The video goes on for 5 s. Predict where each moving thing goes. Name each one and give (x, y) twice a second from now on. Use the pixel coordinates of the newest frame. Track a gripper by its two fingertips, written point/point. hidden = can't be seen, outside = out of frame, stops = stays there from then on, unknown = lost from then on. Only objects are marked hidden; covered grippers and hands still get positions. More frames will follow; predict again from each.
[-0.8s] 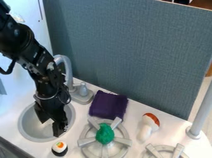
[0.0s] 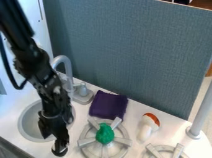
toy sushi roll: (60, 149) (59, 147) (58, 146) (57, 144) (82, 145) (112, 146) (139, 149) (161, 156) hidden hidden hidden
black robot gripper: (45, 138)/(59, 153) (47, 139)/(59, 152) (49, 140)/(60, 152) (51, 141)/(61, 151) (75, 142)/(86, 153) (105, 142)/(117, 154) (132, 147)/(144, 156) (154, 156)/(166, 157) (155, 157)/(173, 157) (150, 156)/(175, 157) (138, 131)/(161, 138)

